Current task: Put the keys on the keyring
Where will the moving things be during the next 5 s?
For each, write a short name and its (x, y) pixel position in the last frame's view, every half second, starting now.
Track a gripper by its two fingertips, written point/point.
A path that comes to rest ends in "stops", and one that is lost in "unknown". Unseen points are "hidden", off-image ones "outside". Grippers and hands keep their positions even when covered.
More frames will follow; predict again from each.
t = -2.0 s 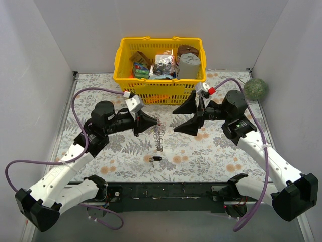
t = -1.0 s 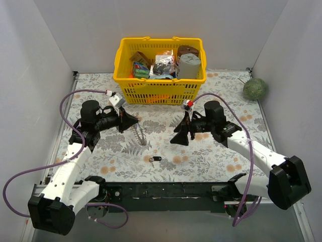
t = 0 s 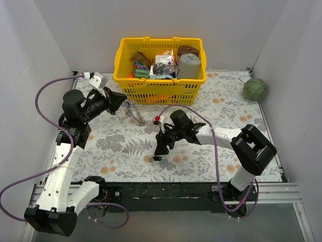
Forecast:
robot's right gripper: (154, 154)/(157, 148) (151, 156)/(153, 150) (150, 158)/(151, 155) (151, 158)/(151, 158) (151, 157)/(151, 157) (150, 159)/(151, 157) (148, 161)/(153, 155) (152, 156)/(155, 154) (157, 158)/(164, 151) (153, 166)/(158, 160) (153, 161)/(157, 157)

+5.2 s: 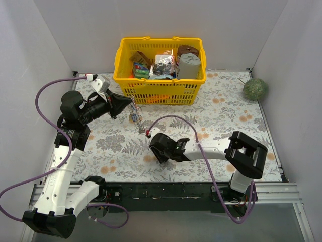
metal keyring holder with rings and tags: (136, 116) (137, 117) (137, 117) (137, 117) (137, 118) (138, 118) (139, 119) (139, 119) (139, 119) (141, 122) (143, 127)
key with black tag: hidden hidden (171, 153) (172, 154) (182, 163) (182, 163) (181, 163) (180, 164) (180, 159) (176, 144) (175, 131)
robot's left gripper: (131, 99)/(132, 99) (132, 100)/(133, 101) (132, 100)/(133, 101) (132, 101)/(133, 102) (132, 102)/(133, 102) (133, 102)/(133, 102) (134, 103)/(134, 103) (134, 102)/(135, 103) (134, 103)/(135, 104) (137, 107)/(138, 107) (140, 110)/(140, 111)
robot's right gripper: (158, 157)/(162, 153) (165, 153)/(175, 146) (168, 146)/(175, 143) (165, 150)/(169, 148) (169, 150)/(169, 150) (172, 151)/(177, 148) (180, 161)/(186, 159) (182, 161)/(182, 161) (182, 156)/(182, 156) (175, 139)/(175, 139) (175, 126)/(175, 126)

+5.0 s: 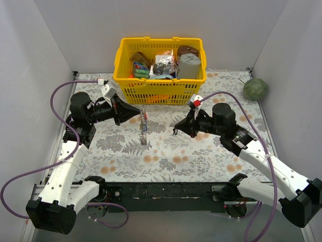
metal keyring holder with rings and tags: (143, 127) (145, 128) (152, 132) (157, 134) (158, 134) (159, 134) stops
key with black tag: (175, 131) (174, 129) (170, 125) (168, 122) (166, 123) (164, 123) stops
robot's left gripper: (140, 110)/(140, 111) (141, 111)/(141, 111) (148, 115)/(148, 116) (156, 119)/(156, 120) (157, 118)/(157, 119) stops
robot's right gripper: (175, 126)/(175, 126) (174, 124)/(174, 124) (170, 119)/(170, 119) (168, 116)/(168, 116) (167, 118)/(167, 118) (163, 119)/(163, 119) (162, 119)/(162, 119) (161, 116)/(161, 116) (162, 116)/(162, 116) (161, 119)/(161, 119) (165, 123)/(167, 109)

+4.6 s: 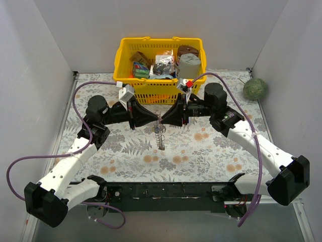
metal keyring holder with rings and tags: (160, 132) (159, 132) (159, 132) (159, 133) (158, 132) (156, 132) (163, 133) (166, 138) (165, 139) (165, 137) (163, 135)
key with black tag: (163, 126) (164, 123) (163, 123) (162, 124) (162, 125) (162, 125) (166, 128) (168, 131) (168, 132) (168, 131) (166, 128)
robot's left gripper: (158, 117)/(158, 117) (158, 116)/(158, 117) (158, 116)/(158, 117) (158, 116)/(158, 117) (158, 116)/(158, 117) (157, 115)/(158, 120) (156, 108)/(159, 126) (161, 115)/(161, 126) (164, 120)/(164, 124) stops
robot's right gripper: (161, 121)/(161, 118) (165, 121)/(167, 107) (162, 117)/(162, 112) (160, 119)/(160, 116) (158, 119)/(158, 119) (158, 118)/(158, 118) (163, 121)/(163, 121) (166, 127)/(166, 127) (165, 127)/(165, 127) (165, 125)/(165, 125) (166, 125)/(167, 115)

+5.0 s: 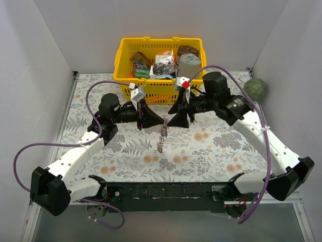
robot's left gripper: (164, 121)/(164, 121) (162, 118)/(162, 119) (161, 115)/(161, 116) (160, 114)/(160, 115) (161, 114)/(161, 116) (161, 107)/(163, 116) (164, 112)/(165, 121) (168, 117)/(168, 122) (170, 117)/(170, 120) stops
robot's right gripper: (167, 124)/(168, 113) (168, 117)/(168, 108) (164, 118)/(163, 111) (161, 117)/(161, 116) (161, 116)/(161, 116) (163, 116)/(163, 116) (169, 121)/(169, 121) stops

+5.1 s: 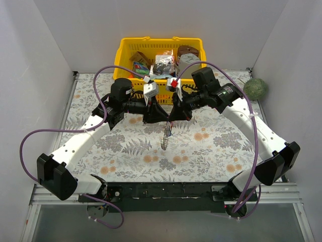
key with black tag: (170, 126) (170, 127) (170, 125) (169, 121) (168, 120) (168, 120) (168, 119) (167, 118) (168, 119) (167, 121) (167, 122)
robot's left gripper: (168, 116)/(169, 119) (168, 118)/(168, 118) (167, 119)/(168, 120) (166, 114)/(166, 115) (163, 114)/(164, 115) (163, 112)/(163, 113) (163, 113)/(163, 114) (163, 112)/(163, 113) (163, 112)/(163, 114) (163, 115)/(163, 116) (163, 116)/(163, 117)
robot's right gripper: (168, 120)/(168, 120) (168, 120)/(168, 120) (167, 120)/(168, 113) (169, 115)/(170, 106) (173, 116)/(173, 105) (169, 116)/(168, 107) (167, 112)/(167, 112) (167, 114)/(167, 114) (167, 118)/(167, 117) (171, 117)/(170, 107) (167, 118)/(166, 111)

